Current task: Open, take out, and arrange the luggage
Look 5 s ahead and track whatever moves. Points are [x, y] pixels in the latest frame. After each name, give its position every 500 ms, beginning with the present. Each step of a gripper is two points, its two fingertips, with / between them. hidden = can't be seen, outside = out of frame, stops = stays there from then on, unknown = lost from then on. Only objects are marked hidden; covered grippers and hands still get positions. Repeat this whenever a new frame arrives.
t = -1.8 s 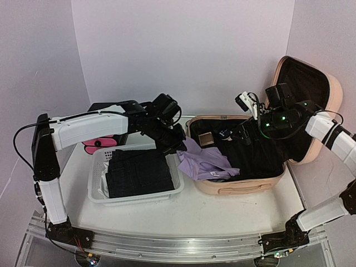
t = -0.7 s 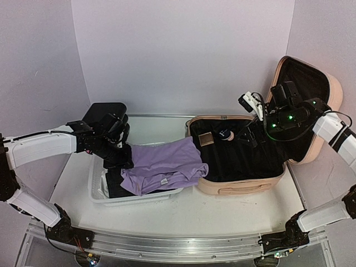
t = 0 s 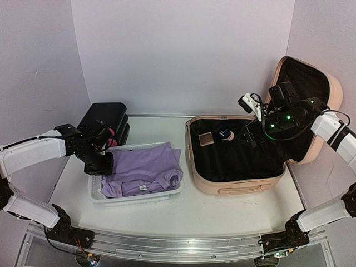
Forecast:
purple shirt: [142, 171] [138, 172] [136, 173] [134, 173] [134, 173] [134, 173] [134, 173] [134, 173] [134, 173] [130, 173] [118, 174]
white plastic basket: [136, 174] [135, 174] [135, 174] [135, 174] [135, 174] [135, 174] [135, 174] [135, 174] [135, 174] [130, 174] [118, 175]
black and pink drawer unit: [104, 128] [104, 128] [104, 128] [104, 128] [104, 128] [104, 128] [109, 126] [118, 122] [126, 119] stops
robot's left gripper: [109, 172]/[110, 172] [103, 172]/[104, 172] [76, 163]/[96, 162] [60, 116]/[82, 110] [66, 100]/[89, 94] [84, 137]/[96, 125] [94, 134]/[106, 124] [126, 127]/[138, 118] [100, 146]/[116, 142] [84, 173]/[95, 171] [76, 174]/[80, 174]
robot's right gripper: [236, 140]/[250, 129] [236, 140]/[250, 129] [245, 137]/[263, 128] [260, 136]/[281, 133] [260, 129]/[279, 129] [255, 134]/[272, 135] [254, 137]/[270, 137] [253, 140]/[269, 141] [253, 143]/[270, 144] [251, 142]/[266, 143] [251, 143]/[266, 143]

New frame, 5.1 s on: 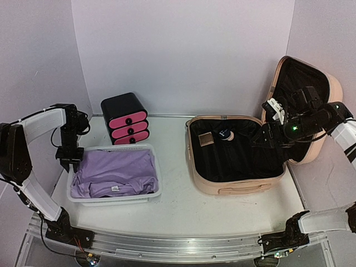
purple shirt: [115, 174] [111, 175] [108, 176] [93, 178] [77, 180] stops
white plastic basket: [115, 175] [110, 176] [107, 176] [92, 178] [76, 181] stops
black and pink drawer unit: [126, 119] [126, 119] [126, 119] [126, 119] [126, 119] [126, 119] [128, 118] [139, 117] [146, 116] stops
robot's left gripper: [68, 172]/[74, 173] [83, 143]/[99, 145] [147, 154]/[162, 156] [126, 174]/[133, 176] [104, 170]/[125, 177] [99, 116]/[119, 108] [107, 115]/[122, 106] [118, 115]/[130, 109] [130, 133]/[141, 128] [126, 131]/[140, 124] [117, 123]/[131, 116]
robot's right gripper: [251, 143]/[265, 144] [253, 146]/[267, 146] [253, 145]/[267, 147] [251, 146]/[265, 148] [248, 147]/[262, 150] [246, 149]/[261, 153] [222, 141]/[238, 147] [190, 123]/[206, 130] [159, 132]/[175, 132] [151, 127]/[166, 127] [149, 120]/[159, 121]

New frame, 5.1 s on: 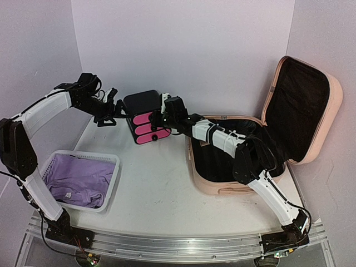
black and pink drawer unit: [147, 116] [147, 116] [147, 117] [146, 117] [146, 118] [146, 118] [147, 120] [148, 122] [148, 126] [149, 130] [149, 132]
robot's left gripper: [117, 123]/[131, 116] [112, 121]/[126, 113] [111, 111]/[124, 103] [111, 112]/[125, 103] [110, 109]/[124, 101] [112, 108]/[126, 99] [113, 100]/[127, 92] [113, 102]/[127, 94] [111, 104]/[126, 95] [116, 107]/[129, 99] [122, 122]/[135, 115]
robot's right gripper: [150, 119]/[156, 120] [150, 121]/[155, 121] [154, 131]/[159, 131] [155, 136]/[160, 136] [156, 139]/[161, 139] [157, 140]/[162, 140] [159, 142]/[164, 141] [161, 143]/[167, 142] [164, 145]/[170, 144] [170, 156]/[175, 155] [171, 157]/[176, 156]

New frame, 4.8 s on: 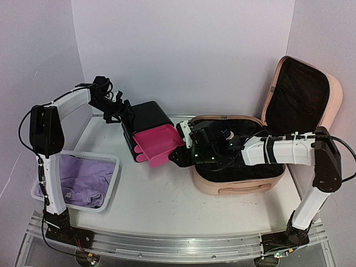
round navy cosmetic jar: [224, 134] hidden hidden hidden hidden [224, 134] [224, 134] [224, 134] [215, 128] [202, 120] [181, 126]
robot's left gripper: [122, 122]/[135, 115] [122, 122]/[135, 116] [122, 122]/[135, 117] [120, 121]/[134, 116] [114, 100]/[129, 94] [119, 106]/[133, 101] [115, 109]/[130, 105] stops
robot's right gripper: [170, 157]/[176, 156] [166, 153]/[172, 152] [158, 144]/[164, 143] [157, 145]/[163, 145] [162, 148]/[183, 142] [212, 130]/[230, 135] [217, 136]/[234, 128] [220, 139]/[232, 130] [221, 137]/[230, 131] [214, 120]/[226, 119] [161, 123]/[168, 121]

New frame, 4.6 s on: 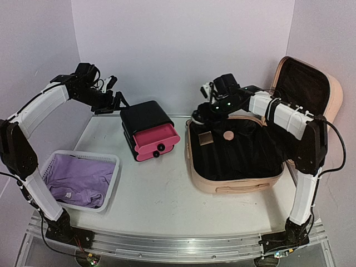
round navy cosmetic jar: [199, 117] [175, 130] [152, 142] [151, 143] [150, 140] hidden hidden hidden hidden hidden hidden
robot's left gripper: [113, 111]/[129, 108] [114, 111]/[129, 107] [116, 113]/[131, 109] [122, 124]/[136, 118] [123, 124]/[137, 119] [123, 124]/[137, 119] [122, 123]/[136, 117] [121, 121]/[135, 116] [119, 120]/[133, 114] stops
robot's right gripper: [195, 119]/[207, 118] [162, 126]/[169, 124] [159, 133]/[172, 130] [167, 149]/[183, 146] [148, 148]/[167, 146] [138, 138]/[157, 136] [139, 138]/[157, 135] [151, 143]/[168, 141] [151, 145]/[163, 144] [151, 143]/[158, 142] [151, 143]/[157, 143]

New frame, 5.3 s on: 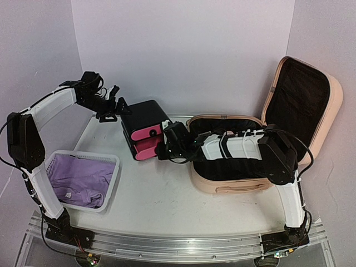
square bronze compact: [205, 138] [205, 138] [205, 138] [205, 138] [205, 138] [204, 138] [201, 138] [203, 136] [186, 126] [163, 135] [158, 141]
robot's right gripper: [156, 151]/[162, 151] [158, 156]/[164, 156] [159, 144]/[180, 136] [209, 127]/[222, 130] [211, 136]/[217, 141] [208, 136]/[212, 140] [206, 138]/[208, 140] [209, 135]/[210, 136] [205, 117]/[206, 118] [169, 133]/[170, 135] [165, 143]/[166, 145]

